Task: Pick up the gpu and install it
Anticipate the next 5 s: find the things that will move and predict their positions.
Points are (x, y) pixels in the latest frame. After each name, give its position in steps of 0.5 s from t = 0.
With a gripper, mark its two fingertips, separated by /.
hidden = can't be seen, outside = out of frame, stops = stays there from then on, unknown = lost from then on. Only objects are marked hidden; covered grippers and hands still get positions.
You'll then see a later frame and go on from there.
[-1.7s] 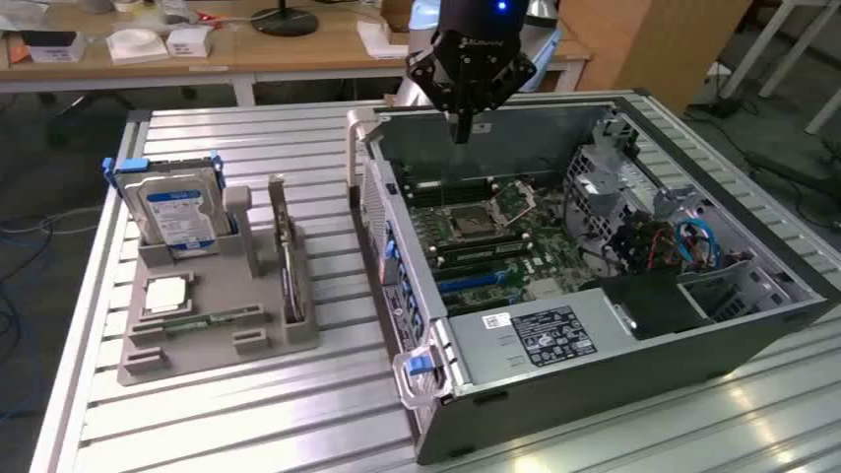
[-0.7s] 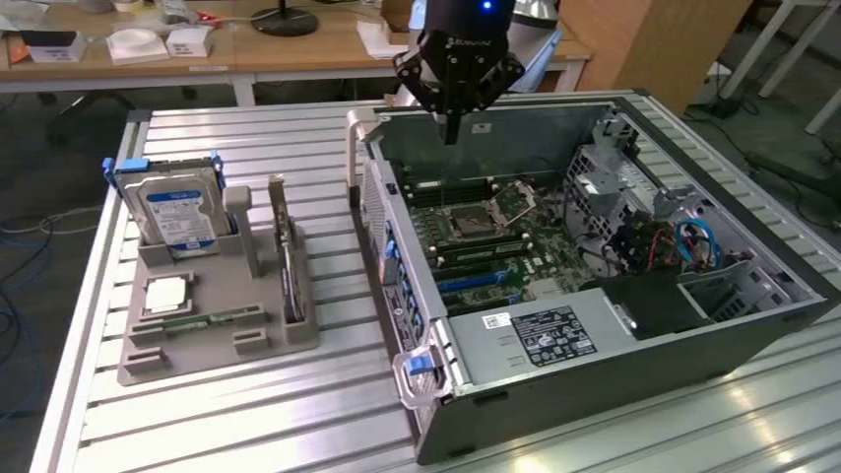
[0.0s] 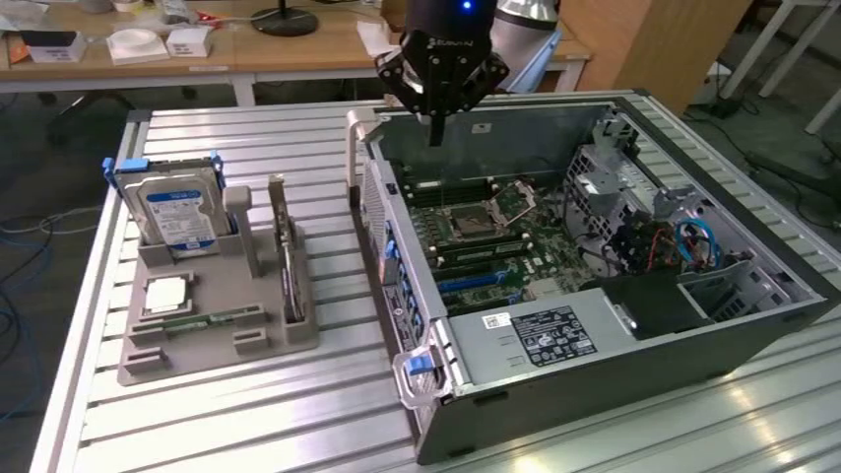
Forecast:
gripper: (433, 142)/(433, 142) (423, 143)/(423, 143) (411, 144)/(411, 144) (399, 146)/(398, 146) (385, 147)/(385, 147) (370, 149)/(370, 149) (354, 151)/(354, 151) (338, 153)/(337, 153) (319, 155)/(319, 155) (300, 158)/(300, 158) (281, 160)/(281, 160)

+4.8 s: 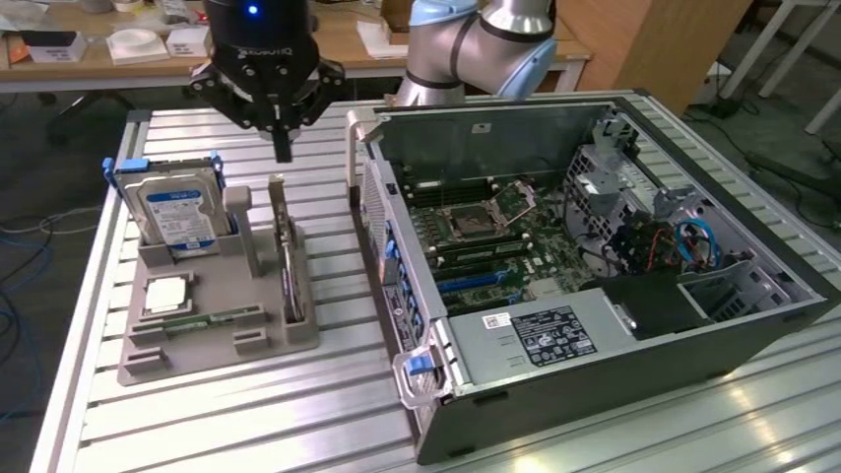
gripper: (288, 159)/(288, 159) (276, 160)/(275, 160) (285, 160)/(267, 161) (295, 158)/(256, 161) (300, 156)/(249, 161) (299, 160)/(249, 166) (299, 168)/(248, 175) (300, 177)/(250, 184) (300, 185)/(251, 193) (301, 193)/(252, 200) (302, 199)/(254, 206)

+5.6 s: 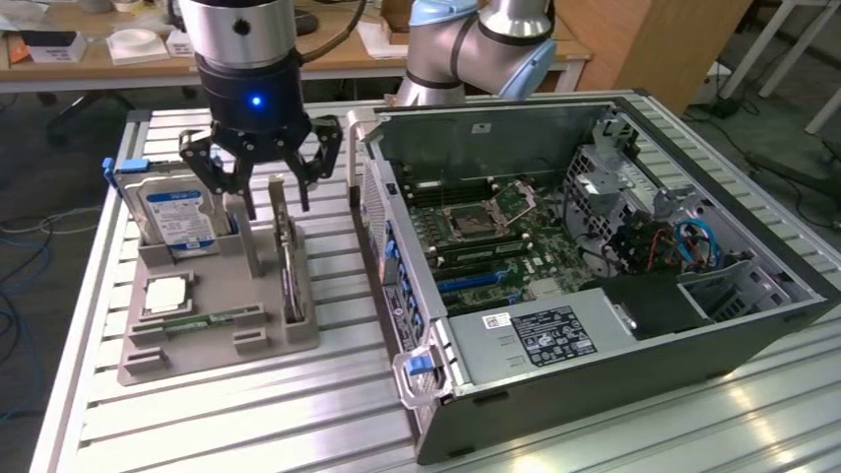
gripper: (303, 207)/(255, 214) (301, 212)/(254, 219) (299, 216)/(252, 222) (298, 219)/(251, 226) (299, 225)/(253, 231) (300, 231)/(254, 238) (301, 238)/(256, 244) (302, 243)/(258, 249) (304, 249)/(260, 255) (309, 253)/(265, 259) (310, 256)/(266, 261)

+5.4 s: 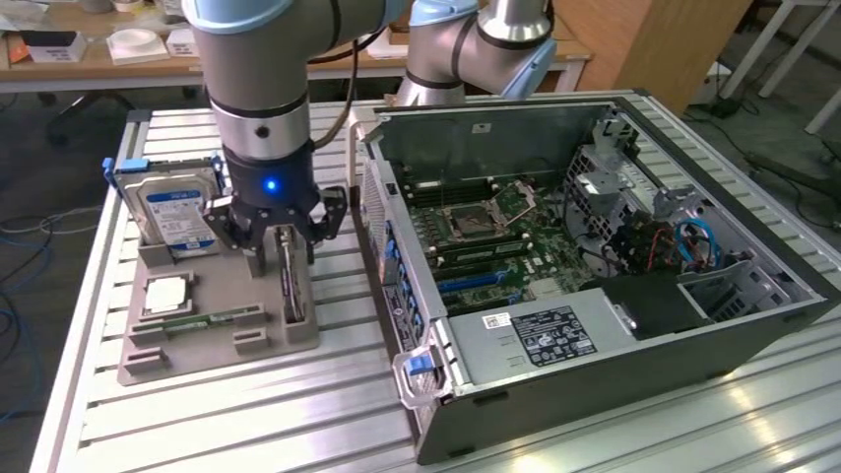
gripper: (309, 259)/(266, 264) (309, 264)/(267, 268) (309, 267)/(267, 271) (309, 267)/(267, 271) (309, 267)/(267, 271) (309, 267)/(267, 271) (310, 268)/(268, 273) (309, 268)/(268, 273) (302, 270)/(276, 273) stops

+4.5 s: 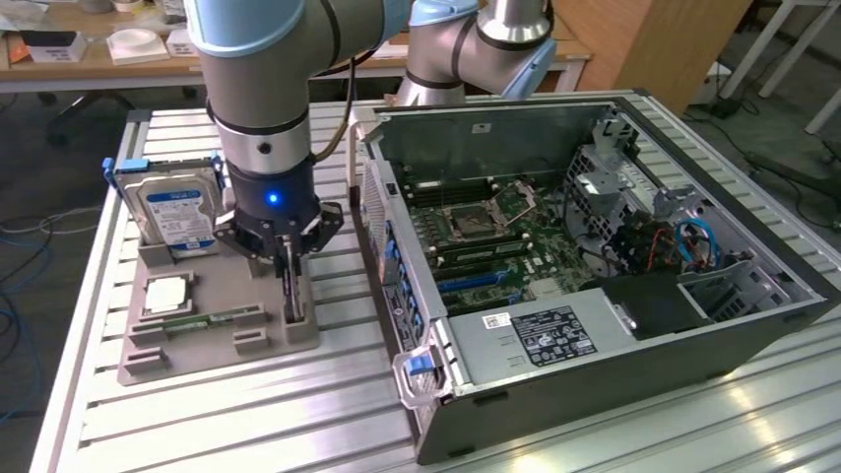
graphics card with metal bracket: (286, 258) (286, 258) (286, 257) (286, 256) (285, 252) (284, 247) (283, 241) (282, 235) (281, 227) (279, 220) (277, 211)
gripper: (296, 271)/(282, 273) (296, 271)/(282, 273) (296, 271)/(282, 273) (296, 270)/(282, 271) (295, 266)/(281, 267) (294, 260)/(280, 262) (293, 254)/(279, 255) (292, 247)/(277, 248) (291, 238)/(275, 239) (289, 229)/(274, 230) (288, 222)/(272, 224)

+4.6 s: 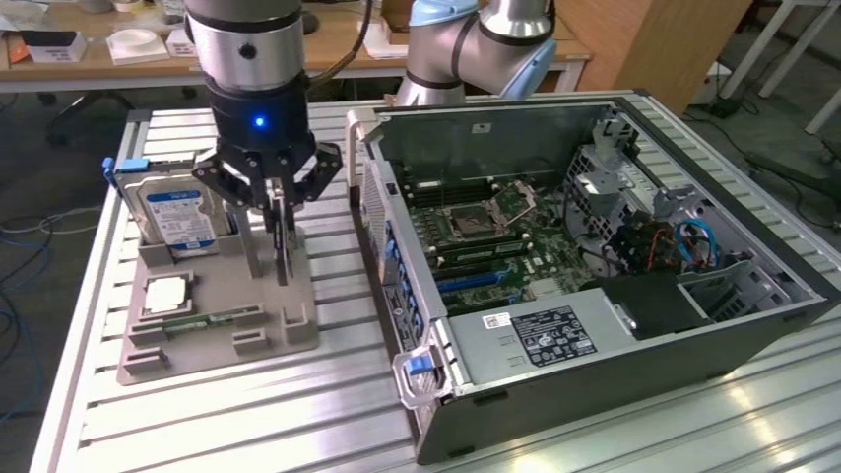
graphics card with metal bracket: (279, 218) (277, 209) (276, 199) (274, 188) (272, 176) (270, 165) (268, 154) (265, 141) (267, 133) (272, 130) (291, 128)
gripper: (289, 228)/(273, 229) (288, 220)/(272, 222) (286, 210)/(270, 211) (284, 198)/(268, 200) (282, 184)/(265, 185) (280, 168)/(261, 169) (277, 155)/(259, 156) (276, 143)/(257, 144) (274, 134)/(255, 135) (280, 133)/(260, 134) (299, 132)/(280, 132)

